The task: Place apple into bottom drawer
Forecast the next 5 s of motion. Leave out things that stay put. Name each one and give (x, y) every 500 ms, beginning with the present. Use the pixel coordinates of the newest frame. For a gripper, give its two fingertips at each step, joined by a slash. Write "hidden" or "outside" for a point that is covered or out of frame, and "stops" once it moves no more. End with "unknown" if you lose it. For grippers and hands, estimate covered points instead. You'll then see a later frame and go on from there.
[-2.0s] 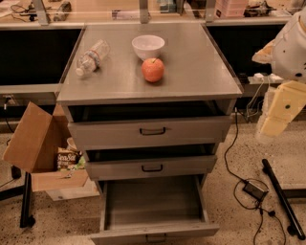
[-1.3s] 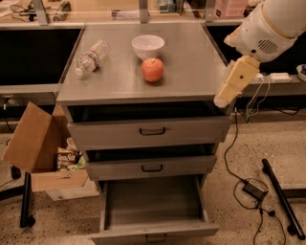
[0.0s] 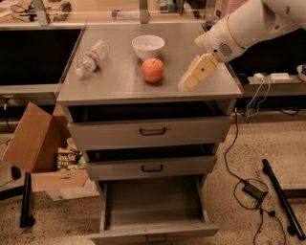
red apple: (153, 70) (153, 70) (153, 70) (153, 70) (153, 70) (153, 70) (152, 70) (151, 69) (150, 69) (145, 73) (142, 80)
robot gripper: (183, 88)/(184, 81) (169, 83)/(172, 76) (161, 80)/(163, 72) (155, 78)/(158, 70) (151, 79)/(153, 69) (147, 80)/(149, 69) (145, 79)/(147, 68) (143, 77)/(145, 66) (142, 76)/(144, 64) (139, 82)/(141, 68) (138, 90)/(139, 74)

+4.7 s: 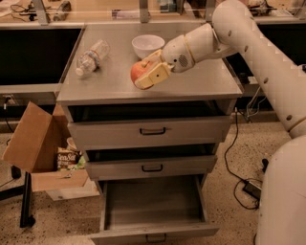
red apple: (143, 75) (142, 82) (141, 107) (143, 132) (146, 147) (151, 160) (159, 173) (165, 188) (165, 197) (168, 203) (173, 208)
robot gripper: (138, 85)/(140, 69) (137, 93)/(139, 77) (137, 119)/(137, 101) (140, 144)/(139, 127) (144, 158)/(142, 142) (148, 172)/(146, 156) (154, 186)/(154, 171) (160, 200)/(160, 186) (160, 207)/(160, 194) (163, 212)/(163, 200) (167, 215)/(167, 204)

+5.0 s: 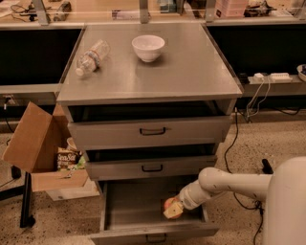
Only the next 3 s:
red apple: (173, 208) (174, 210) (176, 212) (176, 213) (175, 213) (175, 213) (164, 218)

